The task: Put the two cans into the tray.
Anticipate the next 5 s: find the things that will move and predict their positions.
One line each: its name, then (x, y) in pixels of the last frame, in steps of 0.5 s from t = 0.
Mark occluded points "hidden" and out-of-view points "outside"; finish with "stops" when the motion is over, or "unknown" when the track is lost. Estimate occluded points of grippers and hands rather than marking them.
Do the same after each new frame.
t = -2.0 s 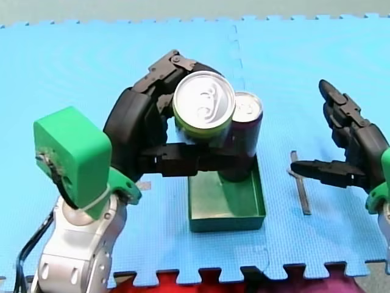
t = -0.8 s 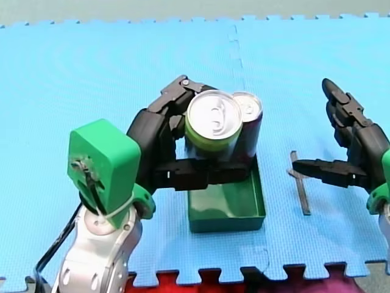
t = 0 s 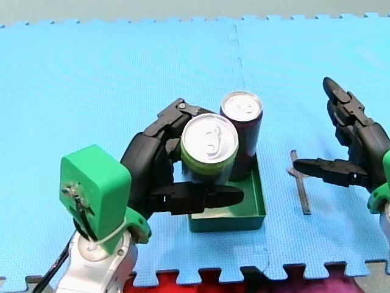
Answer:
green can: (208, 156) (208, 161) (206, 165) (206, 166) (210, 165) (215, 167) (217, 174) (213, 180) (211, 182) (211, 183) (214, 179)
robot's left hand: (230, 161) (229, 165) (225, 166) (224, 166) (229, 165) (236, 167) (236, 177) (236, 183) stops

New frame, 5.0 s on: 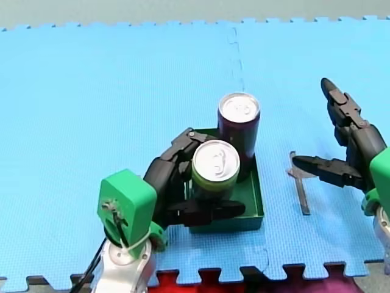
robot's left hand: (233, 184) (228, 186) (227, 180) (209, 184) (209, 185) (154, 176) (142, 172) (116, 163) (80, 144) (81, 145) (83, 142)
robot's right hand: (311, 127) (312, 126) (312, 126) (312, 125) (313, 125) (313, 126) (313, 127) (313, 127) (311, 128) (305, 129) (301, 136)

